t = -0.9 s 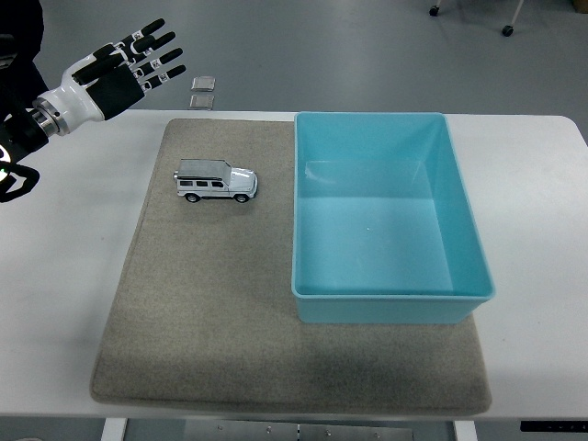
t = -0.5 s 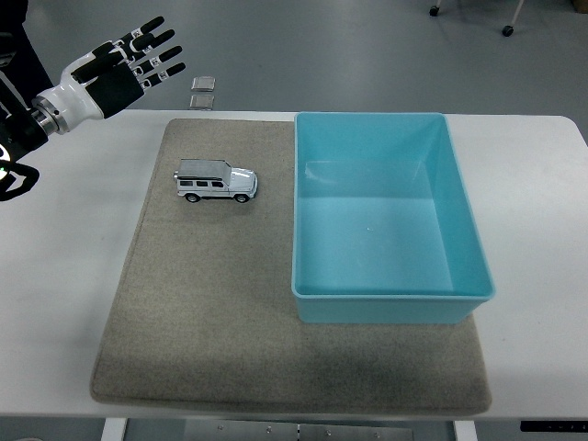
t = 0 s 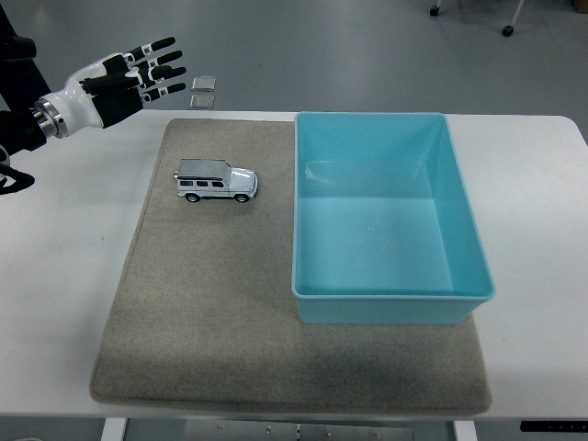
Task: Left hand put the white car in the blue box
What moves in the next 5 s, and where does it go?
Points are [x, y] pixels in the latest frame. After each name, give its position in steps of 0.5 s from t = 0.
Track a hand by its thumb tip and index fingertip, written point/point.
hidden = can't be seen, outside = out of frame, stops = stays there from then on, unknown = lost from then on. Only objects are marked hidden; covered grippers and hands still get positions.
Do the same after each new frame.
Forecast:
white toy car: [216, 181] [216, 181] [216, 181] [216, 181] [216, 181] [217, 180] [216, 177] [201, 140] [245, 95] [344, 129] [379, 169]
black and white robot hand: [171, 70]/[175, 40] [176, 110]/[185, 45] [192, 149]/[210, 78] [201, 187]/[227, 121] [202, 197]/[229, 141] [204, 191]/[216, 152] [203, 186]/[209, 152] [187, 150]/[189, 113] [227, 104]/[232, 63] [323, 137]/[336, 97] [358, 175]/[371, 137]

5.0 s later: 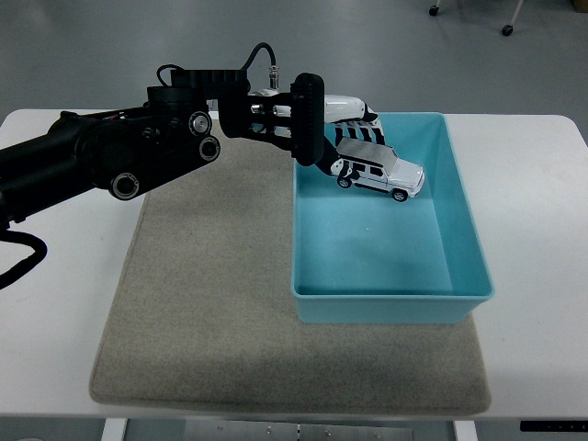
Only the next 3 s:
white toy car: [379, 169] [367, 199] [363, 209] stops
black and white robot hand: [358, 175]/[371, 137] [356, 186]/[391, 122] [346, 128]/[364, 60] [277, 59]/[280, 9] [196, 42]/[199, 8] [158, 57]/[153, 36] [153, 64]/[151, 45]

